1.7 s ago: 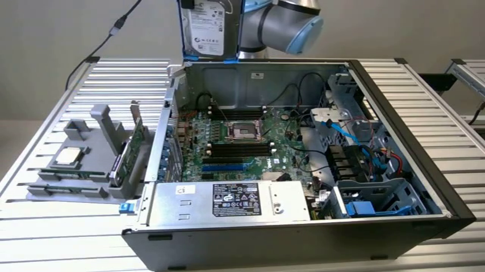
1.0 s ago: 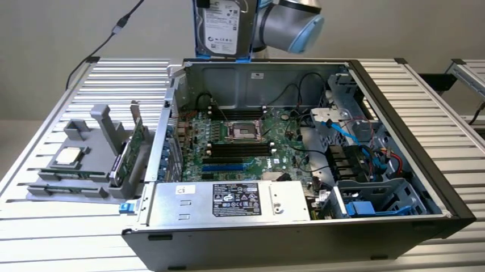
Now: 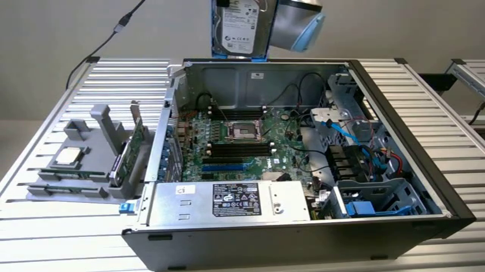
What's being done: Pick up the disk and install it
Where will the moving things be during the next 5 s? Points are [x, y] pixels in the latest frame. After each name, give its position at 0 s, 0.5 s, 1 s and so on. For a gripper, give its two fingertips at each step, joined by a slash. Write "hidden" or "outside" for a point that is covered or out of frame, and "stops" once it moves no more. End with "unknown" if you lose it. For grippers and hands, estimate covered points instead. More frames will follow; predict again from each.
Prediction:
hard disk in blue caddy: [243, 20] [250, 20] [257, 20] [263, 20] [269, 21] [276, 22] [282, 23] [291, 25] [301, 26] [311, 29] [323, 32]
gripper: [222, 5]/outside [230, 4]/outside [237, 4]/outside [243, 4]/outside [249, 3]/outside [255, 3]/outside [261, 2]/outside [270, 3]/outside [280, 5]/outside [291, 8]/outside [302, 11]/[300, 2]

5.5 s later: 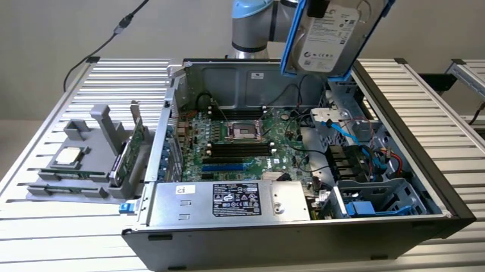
hard disk in blue caddy: [334, 36] [347, 39] [361, 42] [374, 45] [386, 50] [396, 56] [404, 61] [412, 69] [419, 77] [426, 86] [432, 95]
gripper: [314, 15]/[311, 5] [326, 19]/[323, 8] [339, 23]/[335, 12] [352, 28]/[347, 16] [361, 34]/[356, 22] [370, 41]/[365, 28] [381, 48]/[375, 35] [393, 56]/[386, 42] [406, 65]/[398, 49] [419, 74]/[410, 57] [431, 84]/[421, 66]

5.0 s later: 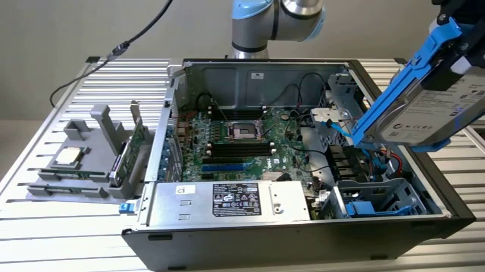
hard disk in blue caddy: [432, 95] [433, 99] [433, 103] [434, 107] [435, 110] [436, 115] [438, 120] [437, 121] [435, 119] stops
gripper: [431, 84]/[421, 66] [438, 91]/[427, 72] [438, 92]/[427, 73] [437, 96]/[426, 76] [437, 100]/[426, 80] [439, 105]/[427, 86] [443, 110]/[430, 91] [444, 111]/[430, 92] [438, 106]/[426, 88] stops

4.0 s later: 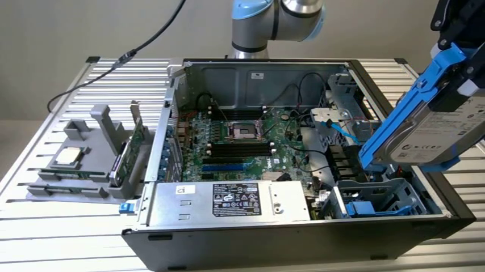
hard disk in blue caddy: [435, 119] [434, 119] [433, 119] [432, 120] [431, 120] [431, 120] [431, 120] [427, 125] [422, 131] [418, 137] [414, 143]
gripper: [438, 106]/[426, 88] [436, 106]/[423, 90] [435, 106]/[422, 89] [435, 106]/[422, 89] [435, 106]/[422, 89] [435, 106]/[422, 89] [435, 106]/[422, 89] [432, 110]/[419, 94] [426, 118]/[414, 101] [420, 125]/[409, 108] [415, 131]/[404, 115]

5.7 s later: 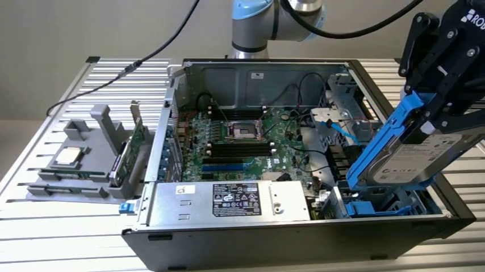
hard disk in blue caddy: [408, 150] [405, 152] [402, 154] [400, 156] [398, 157] [397, 158] [397, 158] [396, 159] stops
gripper: [408, 139]/[398, 123] [403, 143]/[394, 127] [401, 145]/[392, 129] [400, 146]/[391, 130] [398, 148]/[389, 132] [395, 149]/[386, 134] [395, 150]/[386, 135] [395, 150]/[386, 135] stops

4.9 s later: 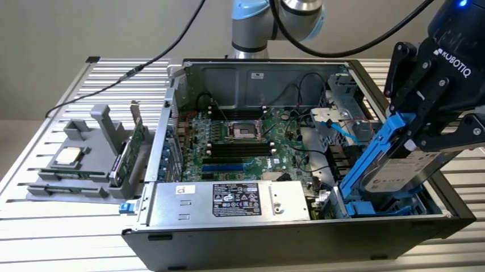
gripper: [395, 154]/[385, 138] [394, 155]/[385, 139] [393, 155]/[384, 140] [392, 156]/[383, 141] [391, 157]/[382, 142] [390, 157]/[381, 142] [388, 158]/[379, 143] [387, 158]/[378, 143] stops

